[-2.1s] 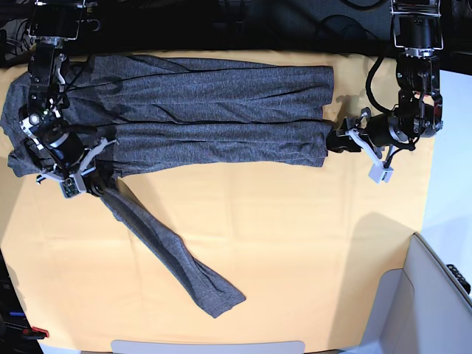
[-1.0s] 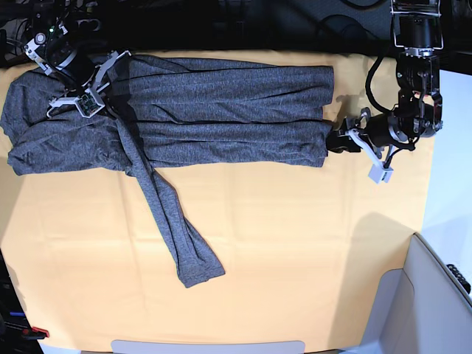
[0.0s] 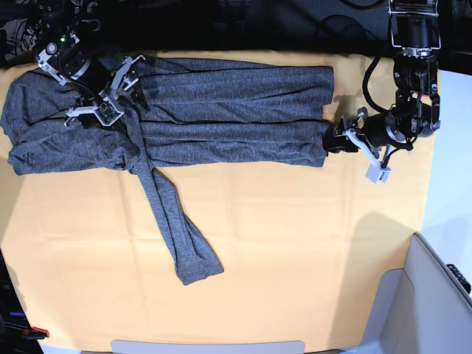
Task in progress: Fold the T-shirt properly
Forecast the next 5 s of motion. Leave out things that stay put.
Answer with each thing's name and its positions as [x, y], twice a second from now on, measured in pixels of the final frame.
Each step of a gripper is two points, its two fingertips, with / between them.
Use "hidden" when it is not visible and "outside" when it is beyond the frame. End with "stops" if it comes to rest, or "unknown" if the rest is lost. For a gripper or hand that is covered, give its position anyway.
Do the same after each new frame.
robot's right gripper: [146, 107]/[125, 124] [145, 211]/[120, 214] [187, 240]/[165, 241] [180, 240]/[159, 239] [168, 241]/[147, 237] [169, 245]/[148, 241] [166, 249]/[146, 243] [164, 246]/[144, 240] [173, 245]/[152, 239] [172, 238]/[162, 235] [170, 234]/[168, 234]

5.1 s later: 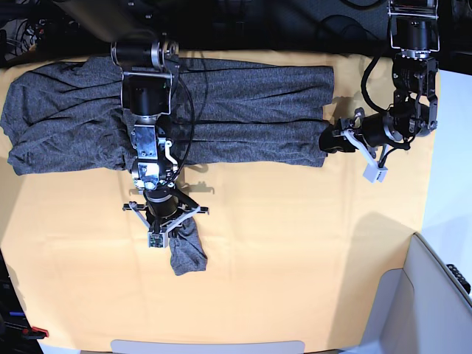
robot's left gripper: [330, 143]/[320, 143] [330, 142]/[320, 142] [330, 142]/[320, 142] [330, 142]/[320, 142] [330, 143]/[320, 142] [330, 143]/[320, 142] [356, 139]/[345, 138] [327, 120]/[315, 118] [326, 112]/[315, 110] [318, 115]/[310, 112] [305, 116]/[297, 113]
robot's right gripper: [175, 230]/[173, 230] [180, 229]/[178, 229] [211, 175]/[209, 176] [269, 144]/[266, 146] [265, 135]/[263, 137] [302, 101]/[285, 119] [246, 137]/[225, 150] [175, 156]/[151, 161] [118, 153]/[96, 151] [118, 152]/[96, 150] [119, 149]/[97, 147]

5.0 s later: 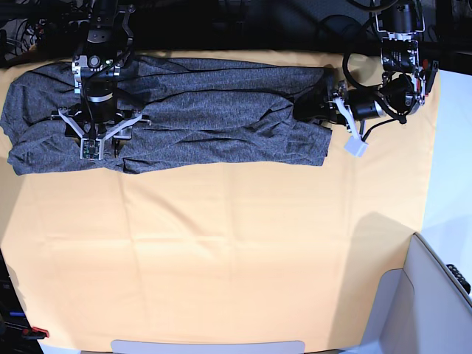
grey long-sleeved T-shirt: [165, 114] [165, 114] [164, 114] [152, 114] [138, 114] [123, 114] [114, 114] [112, 114] stops
robot's left gripper: [305, 116]/[297, 113] [298, 115]/[290, 113] [294, 119]/[290, 118] [287, 117]/[286, 117] [240, 119]/[240, 118] [193, 122]/[193, 122] [153, 118]/[152, 118] [137, 122]/[136, 121] [138, 126]/[133, 119] [169, 136]/[167, 132] [189, 117]/[189, 117]
robot's right gripper: [119, 149]/[97, 147] [119, 148]/[97, 147] [120, 146]/[98, 144] [113, 145]/[91, 142] [55, 130]/[36, 122] [34, 119]/[16, 109] [35, 116]/[17, 107] [41, 113]/[23, 104] [41, 113]/[24, 104] [42, 114]/[24, 104] [74, 133]/[54, 127]

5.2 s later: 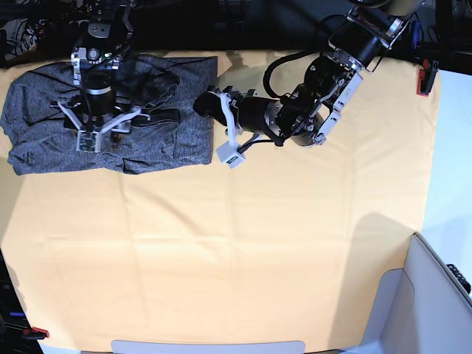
robot's left gripper: [198, 107]/[198, 107] [222, 108]/[222, 108] [223, 104]/[223, 104] [223, 101]/[223, 101] [222, 99]/[222, 99] [221, 97]/[221, 97] [224, 97]/[224, 97] [224, 98]/[224, 98] [224, 97]/[224, 97] [224, 97]/[224, 97] [226, 96]/[221, 93]
robot's right gripper: [118, 142]/[97, 139] [192, 135]/[191, 135] [189, 116]/[188, 116] [170, 110]/[169, 110] [113, 129]/[112, 129] [106, 127]/[106, 127] [146, 131]/[145, 131] [149, 134]/[149, 134] [103, 155]/[103, 155] [45, 167]/[41, 166] [0, 139]/outside

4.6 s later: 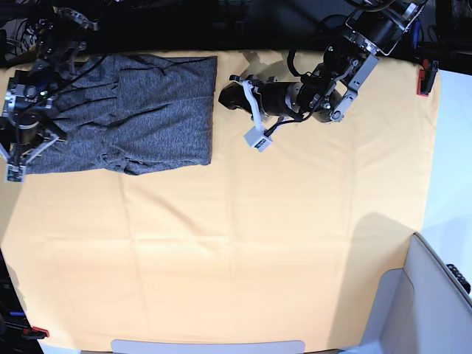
grey long-sleeved T-shirt: [110, 114] [110, 114] [111, 114] [112, 114] [115, 114] [121, 114] [135, 113] [153, 113] [156, 114] stops
robot's right gripper: [32, 157]/[22, 156] [5, 134]/outside [18, 145]/[6, 136] [34, 151]/[22, 143] [41, 145]/[39, 145] [55, 137]/[53, 137] [89, 144]/[87, 144] [157, 140]/[155, 141] [188, 139]/[187, 140] [205, 130]/[204, 131] [218, 133]/[199, 145]

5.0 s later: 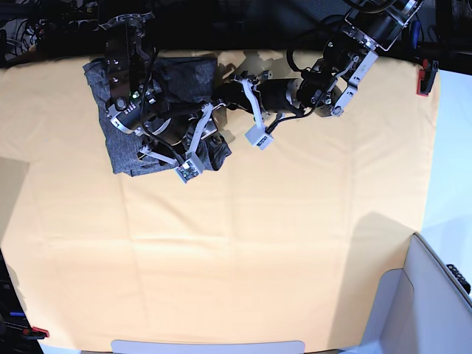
grey long-sleeved T-shirt: [158, 114] [158, 114] [159, 114] [164, 114] [172, 114] stops
robot's left gripper: [228, 93]/[222, 89] [228, 93]/[222, 89] [228, 92]/[222, 89] [228, 93]/[222, 89] [229, 92]/[222, 88] [229, 93]/[222, 89] [230, 93]/[223, 89] [271, 114]/[263, 111] [279, 111]/[272, 109] stops
robot's right gripper: [218, 133]/[199, 145] [191, 158]/[170, 169] [124, 133]/[124, 133] [156, 107]/[156, 107] [189, 97]/[189, 97] [209, 105]/[208, 105] [228, 84]/[228, 84] [234, 108]/[234, 108] [223, 108]/[223, 108] [228, 108]/[228, 108] [212, 80]/[212, 80]

